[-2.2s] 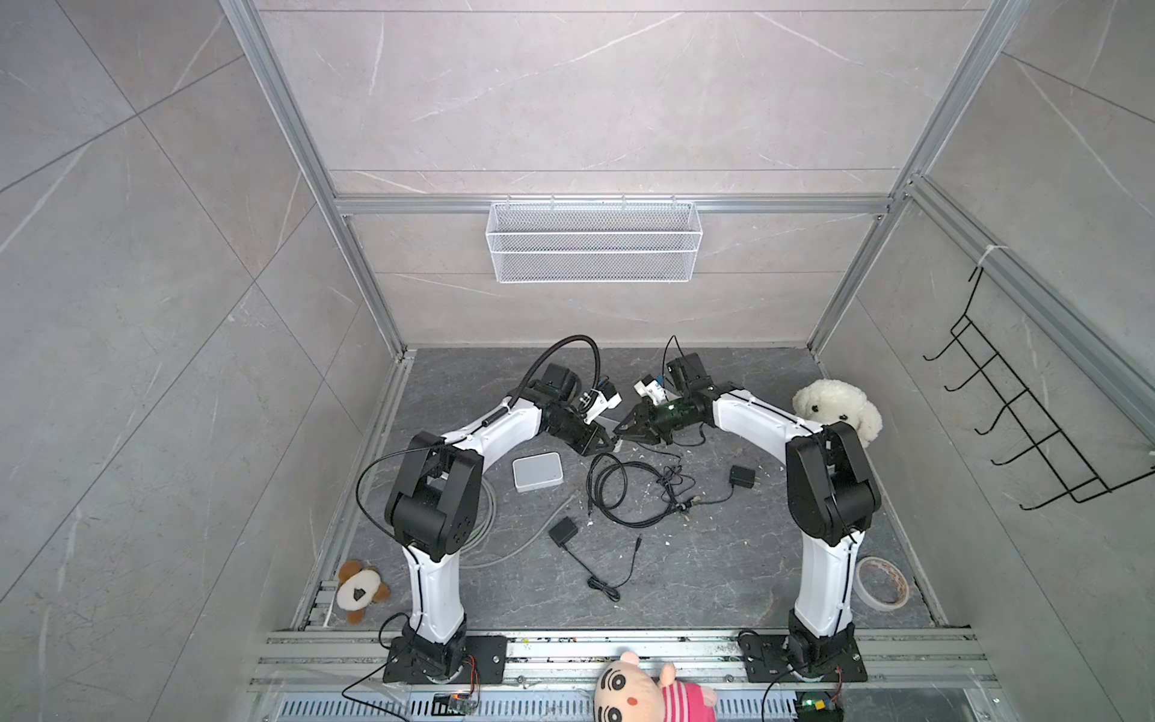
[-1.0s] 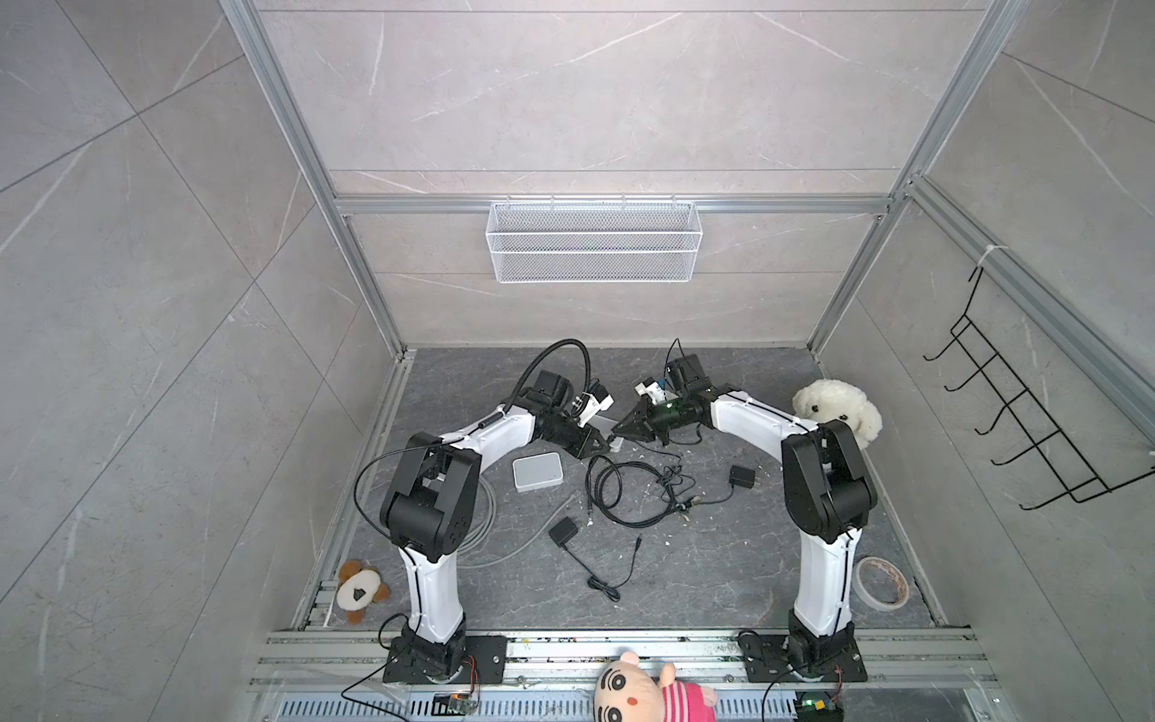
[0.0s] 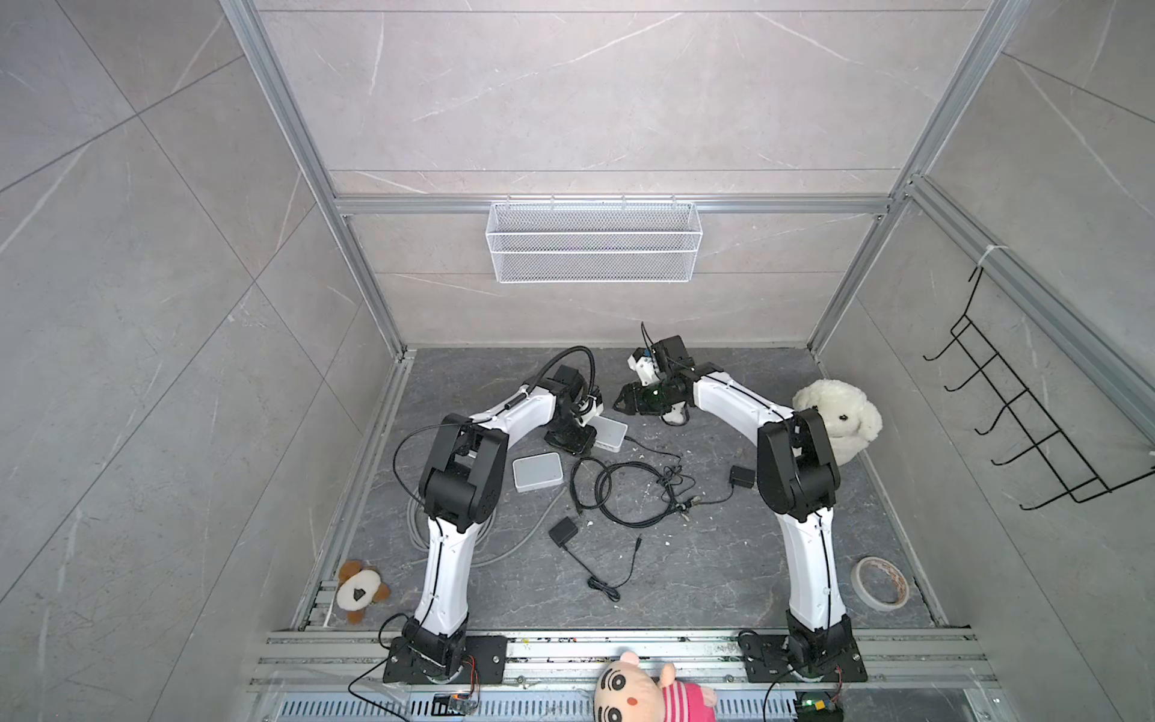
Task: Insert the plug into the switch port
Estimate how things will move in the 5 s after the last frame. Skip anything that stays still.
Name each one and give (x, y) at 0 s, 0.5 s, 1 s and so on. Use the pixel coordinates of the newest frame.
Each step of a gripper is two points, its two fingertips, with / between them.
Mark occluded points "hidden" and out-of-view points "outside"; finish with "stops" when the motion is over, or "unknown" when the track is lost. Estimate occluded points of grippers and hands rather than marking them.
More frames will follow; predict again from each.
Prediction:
robot's right gripper: (615, 407)/(634, 407) (609, 422)/(630, 419) (607, 426)/(626, 422) (605, 428)/(622, 424) (606, 429)/(620, 427) (606, 429)/(619, 428) (606, 428)/(615, 427) (607, 428)/(614, 426) (607, 432)/(612, 428) (608, 433)/(615, 429) (608, 430)/(624, 430)

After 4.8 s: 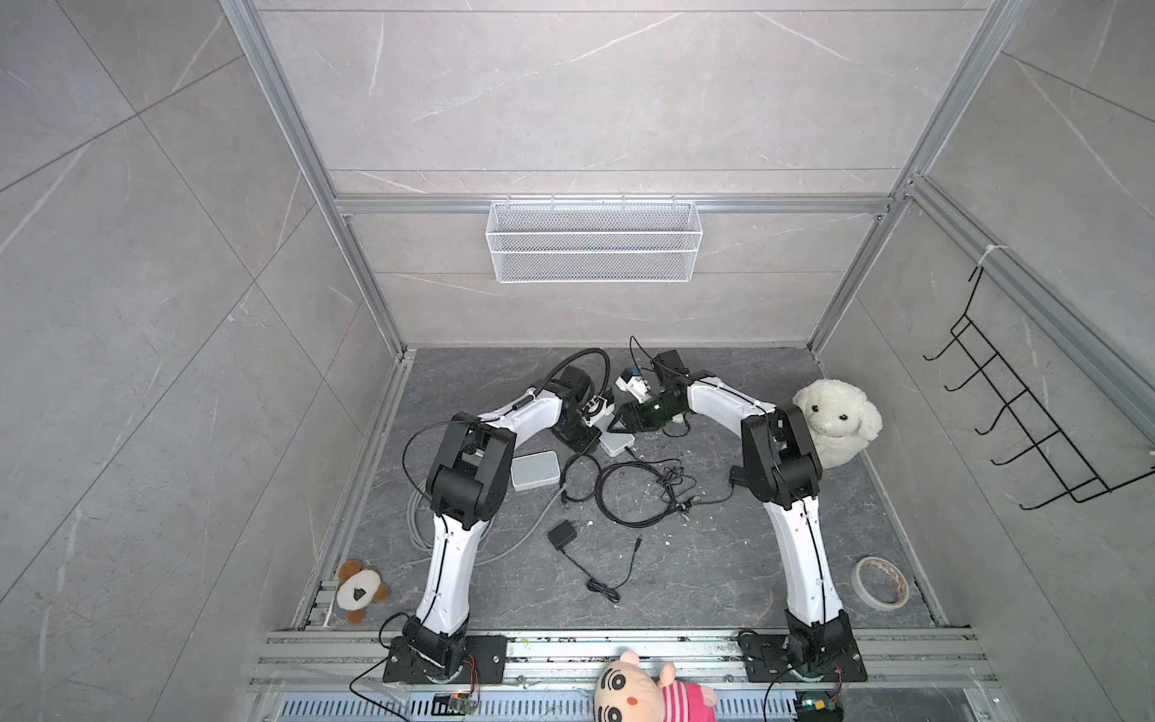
small white network switch: (615, 439) (610, 435) (605, 435) (608, 421) (611, 412) stops
short black looped cable with plug: (579, 477) (577, 477) (577, 477) (580, 461) (581, 449) (579, 443) stops
robot's left gripper: (592, 444)/(596, 448) (575, 395)/(587, 400) (555, 381)/(570, 383) (550, 387)/(565, 390) (550, 387)/(565, 389) (561, 395)/(576, 398) (592, 416)/(604, 422) (652, 474)/(660, 484) (649, 512)/(658, 525) (651, 517)/(654, 522) (646, 513)/(647, 515)
robot's right gripper: (609, 431)/(623, 430) (605, 428)/(630, 426) (598, 445)/(626, 431) (608, 447)/(634, 433) (608, 422)/(635, 418) (604, 419)/(635, 415) (622, 414)/(655, 414) (671, 439)/(706, 448) (685, 455)/(720, 468) (696, 461)/(729, 476) (696, 452)/(727, 467)

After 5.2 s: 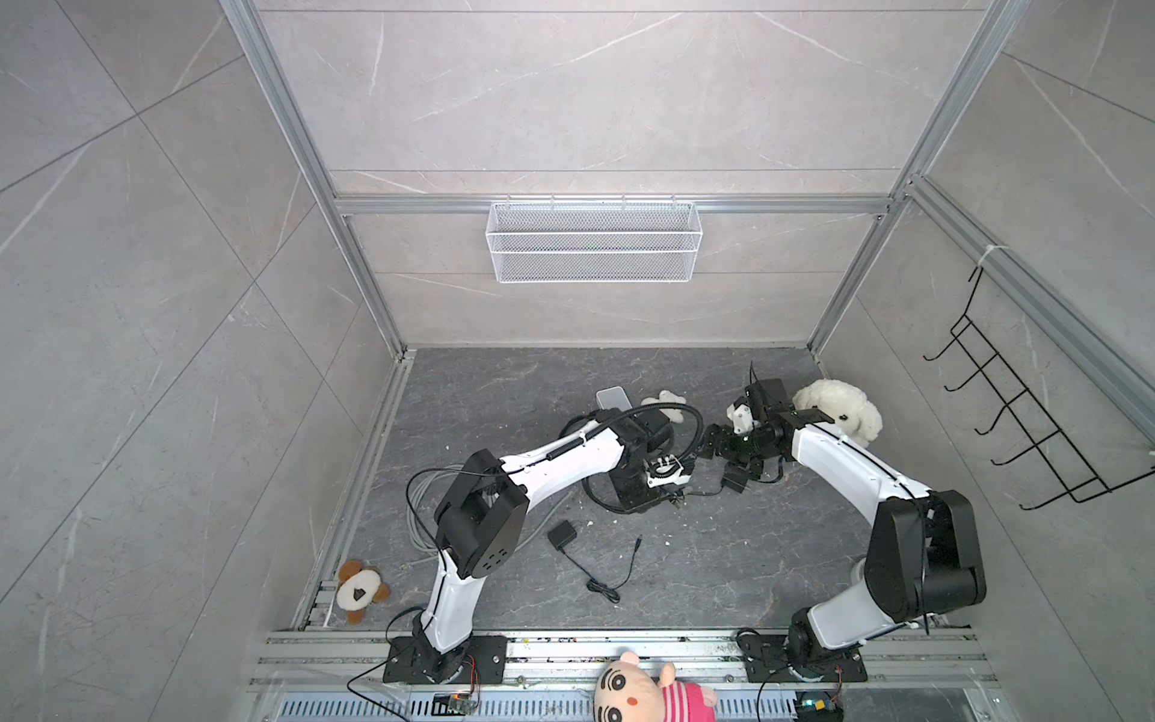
large black coiled cable: (623, 482) (611, 485) (611, 483) (613, 479) (615, 477) (620, 473) (621, 471) (606, 474) stops
robot's right gripper: (694, 452)/(725, 467) (690, 476)/(716, 489) (691, 497)/(710, 525) (680, 474)/(688, 507) (671, 473)/(674, 487) (680, 468)/(681, 471) (690, 468)/(691, 471) (703, 445)/(713, 456) (683, 486)/(696, 474) (672, 490)/(684, 474) (670, 473)/(673, 469)

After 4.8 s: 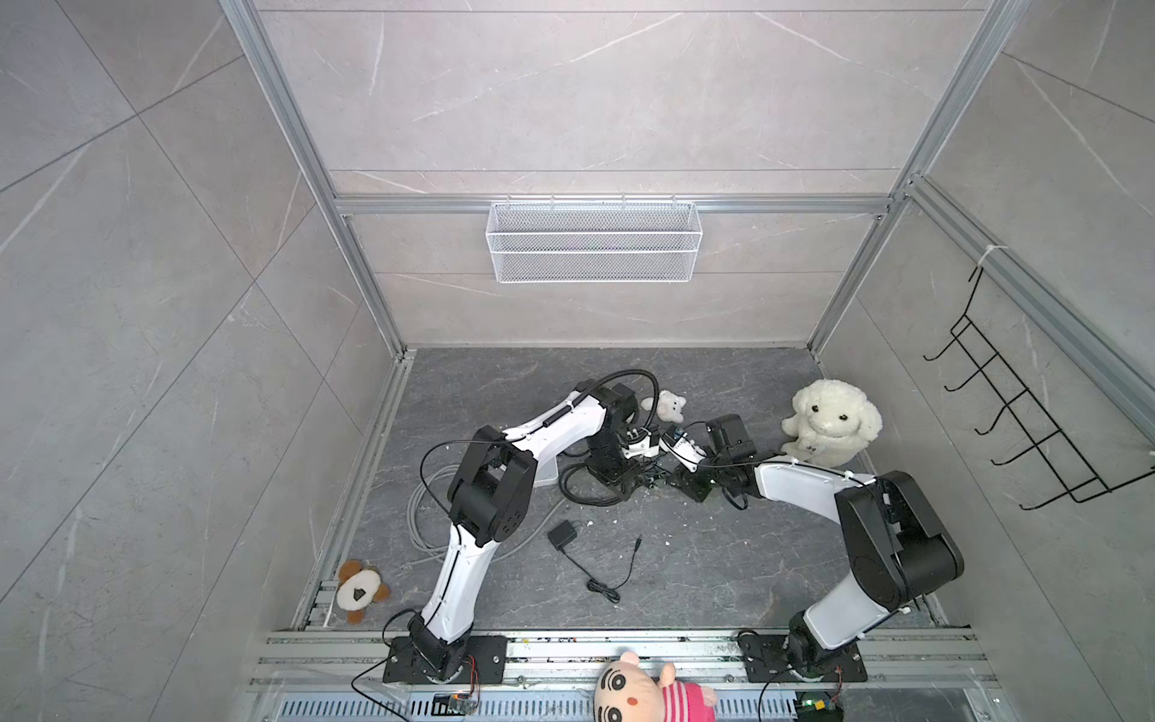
large black coiled cable: (599, 478) (599, 478) (597, 465) (558, 431) (570, 433) (571, 435) (570, 437) (565, 435) stops
robot's left gripper: (627, 497)/(628, 498) (627, 498)/(628, 499) (627, 481)/(628, 482) (589, 446)/(590, 447) (598, 447)/(599, 448) (602, 449)/(603, 450) (599, 455)/(599, 456) (607, 442)/(618, 450) (618, 423)/(625, 427) stops
robot's right gripper: (668, 482)/(676, 471) (681, 461)/(682, 461) (704, 450)/(716, 444) (693, 429)/(711, 426) (642, 413)/(651, 424) (633, 417)/(639, 428) (633, 418)/(634, 421) (631, 410)/(631, 412) stops

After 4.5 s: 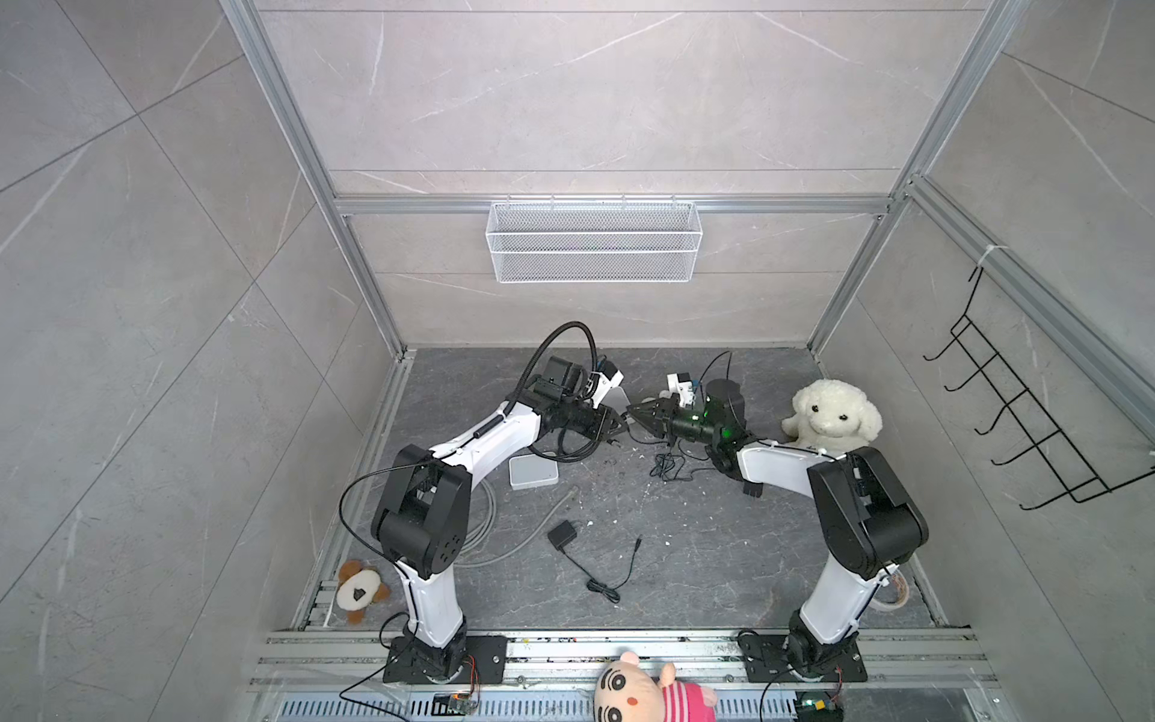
large black coiled cable: (563, 433) (561, 432) (559, 432) (550, 424) (538, 413) stops
robot's left gripper: (620, 424)/(627, 428) (619, 419)/(626, 422) (615, 417)/(622, 420) (619, 420)/(621, 422) (594, 408)/(597, 411) (568, 407)/(571, 410) (578, 411)/(580, 414) (590, 413)/(592, 416) stops

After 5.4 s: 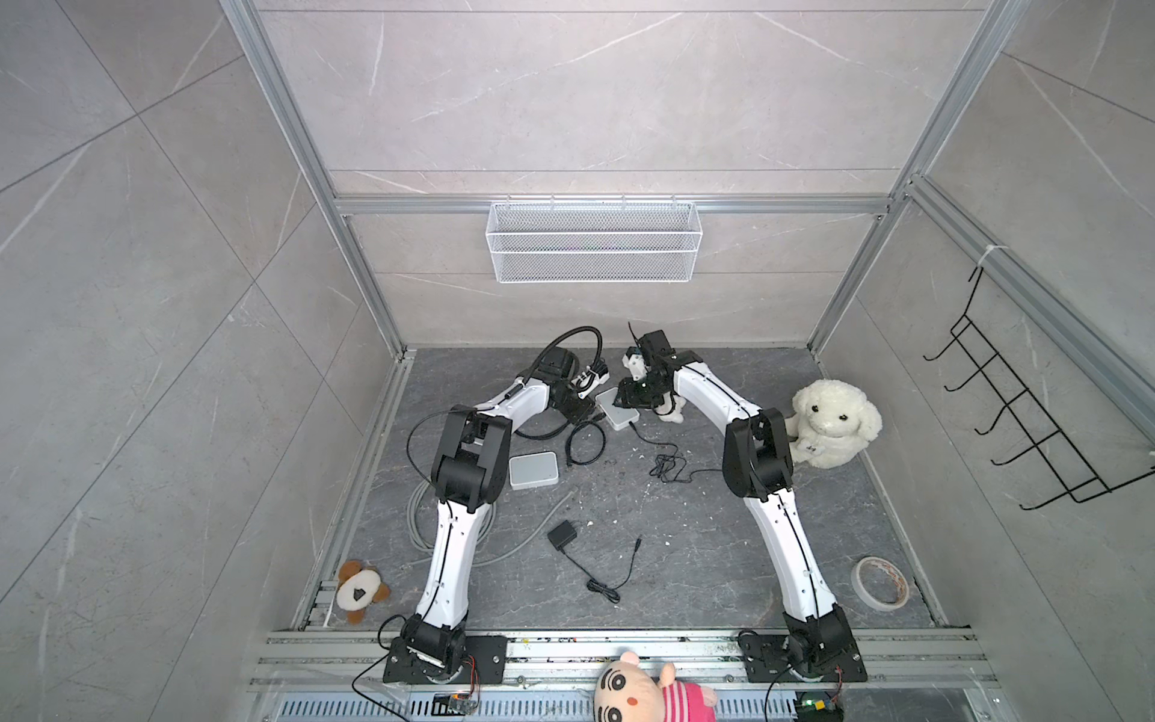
robot's left gripper: (589, 405)/(592, 407) (584, 407)/(587, 409) (589, 411)/(592, 413) (592, 410)/(594, 413) (594, 416)/(596, 419) (595, 417)/(597, 420) (596, 423)/(598, 426) (596, 422)/(598, 425) (587, 412)/(598, 422) (567, 380)/(590, 389) (552, 395)/(576, 396)
robot's right gripper: (616, 405)/(630, 405) (614, 405)/(628, 405) (613, 406)/(627, 406) (614, 410)/(629, 408) (617, 415)/(629, 412) (617, 417)/(627, 413) (617, 421)/(625, 417) (614, 418)/(625, 415) (604, 399)/(621, 399) (607, 415)/(629, 413) (602, 426)/(631, 416)

